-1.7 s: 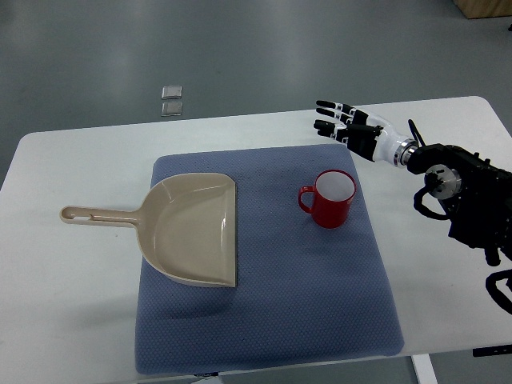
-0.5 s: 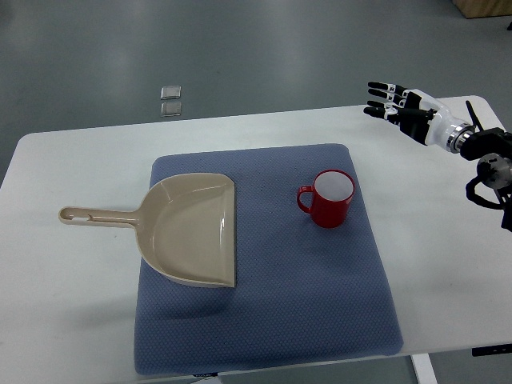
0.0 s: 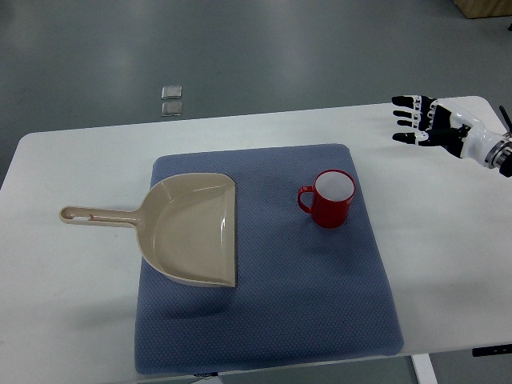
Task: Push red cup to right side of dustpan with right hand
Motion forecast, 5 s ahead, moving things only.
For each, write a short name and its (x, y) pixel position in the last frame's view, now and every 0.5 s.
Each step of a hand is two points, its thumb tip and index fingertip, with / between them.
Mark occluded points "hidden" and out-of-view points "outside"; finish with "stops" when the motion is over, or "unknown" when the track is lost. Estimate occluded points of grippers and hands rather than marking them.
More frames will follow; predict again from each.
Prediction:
red cup: (330, 198) (330, 198) (330, 198) (330, 198) (330, 198) (329, 199) (324, 202) (316, 207) (301, 216) (288, 224) (281, 228)
black and white robot hand: (394, 137)/(393, 100) (375, 163)/(369, 126) (357, 190)/(346, 152) (353, 196)/(343, 159) (348, 203)/(336, 165) (340, 207)/(328, 169) (327, 210)/(314, 172) (314, 216)/(299, 177) (300, 224)/(282, 184) (288, 231)/(268, 190) (281, 234)/(261, 194)

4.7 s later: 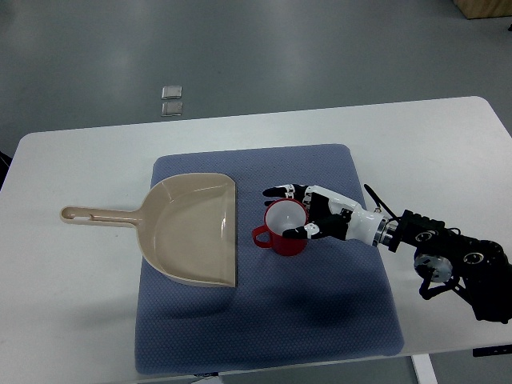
red cup: (283, 227) (279, 229) (275, 230) (272, 231) (275, 231) (278, 230) (278, 230) (275, 232) (271, 235) stops
black and white robot hand: (283, 234)/(263, 193) (279, 234)/(259, 194) (275, 235)/(255, 196) (272, 235)/(253, 196) (277, 237)/(256, 196) (283, 233)/(263, 191) (286, 233)/(266, 193) (281, 238)/(260, 197) (275, 243)/(253, 201) (266, 245)/(244, 202) (264, 241)/(243, 198)

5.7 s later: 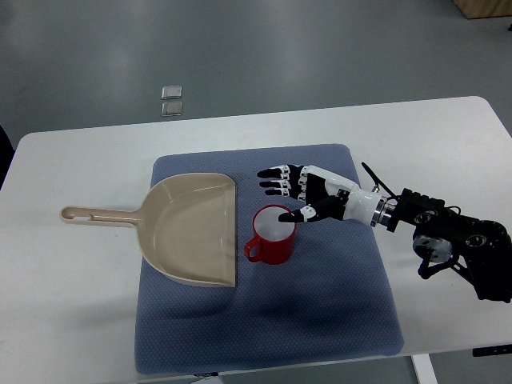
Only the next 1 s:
black and white robot hand: (279, 218)/(258, 174) (317, 142)/(310, 106) (322, 122)/(330, 102)

